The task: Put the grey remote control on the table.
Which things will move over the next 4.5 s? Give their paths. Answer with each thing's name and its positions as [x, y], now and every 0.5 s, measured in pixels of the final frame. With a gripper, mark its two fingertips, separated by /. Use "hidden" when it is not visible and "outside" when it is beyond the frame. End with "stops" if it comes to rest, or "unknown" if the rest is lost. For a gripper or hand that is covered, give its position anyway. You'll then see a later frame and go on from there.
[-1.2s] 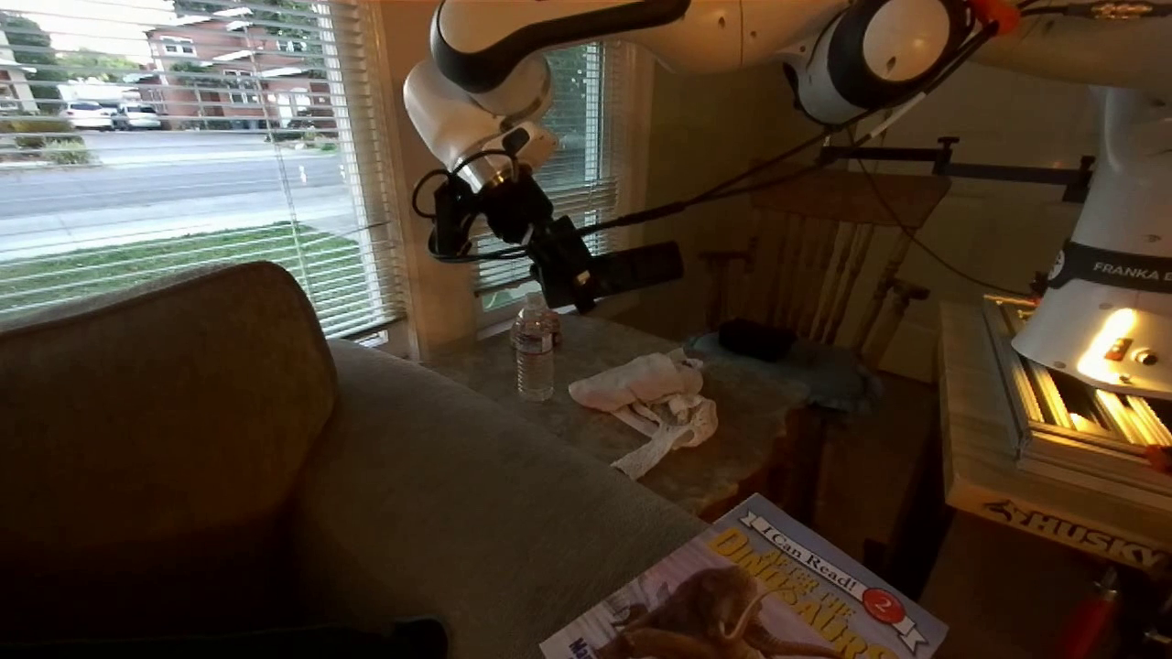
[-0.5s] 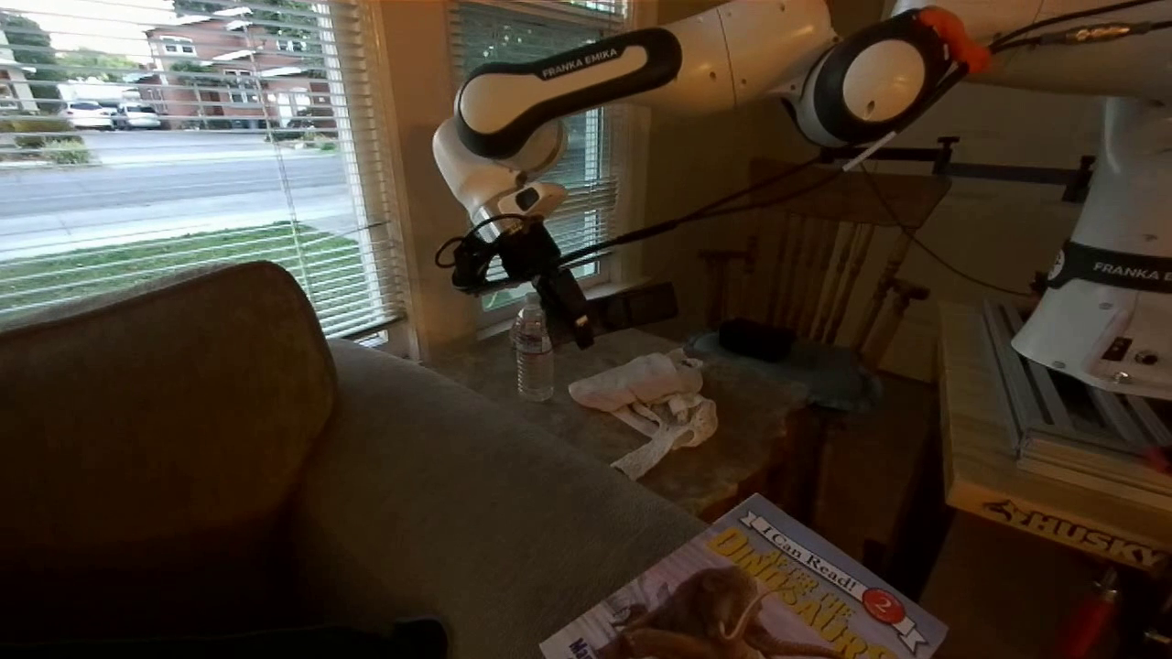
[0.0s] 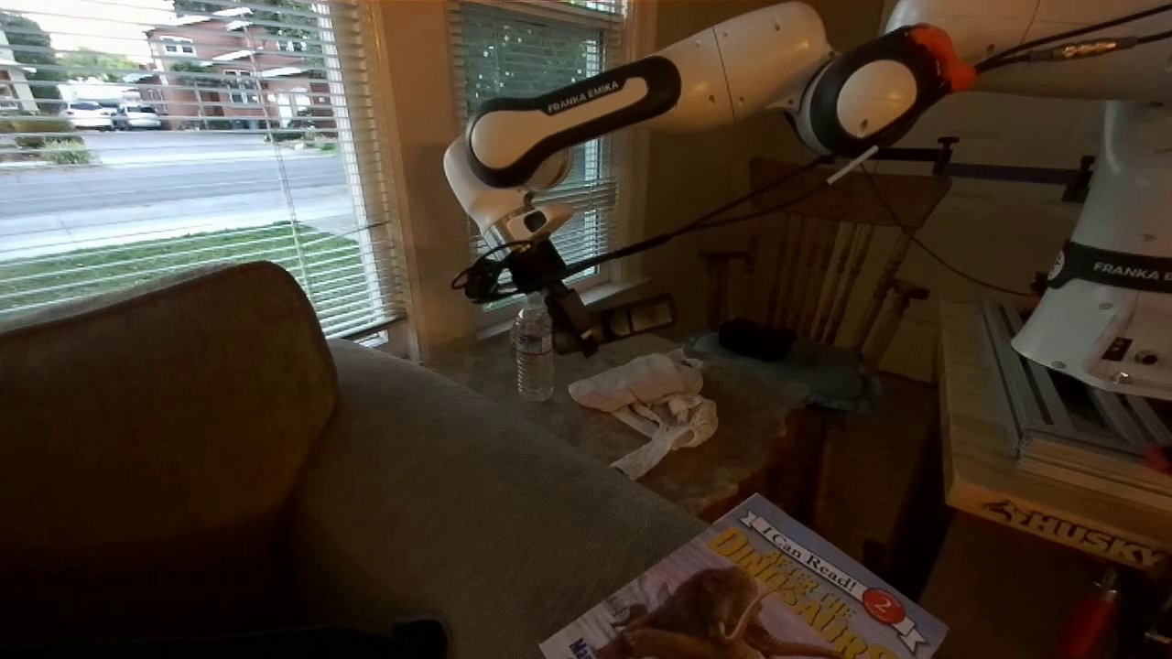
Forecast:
dark grey remote control: [621, 322] [624, 326] [621, 326] [609, 331] [609, 331] [606, 343] [600, 361] [594, 380] stops
gripper: [596, 353]/[594, 353] [604, 358]/[602, 358] [603, 354]/[601, 353] [589, 358]/[587, 356] [592, 358]/[590, 355] [592, 358]/[590, 355] [592, 358]/[589, 355] [594, 358]/[588, 351] [593, 358]/[586, 350] [587, 341]/[575, 330]

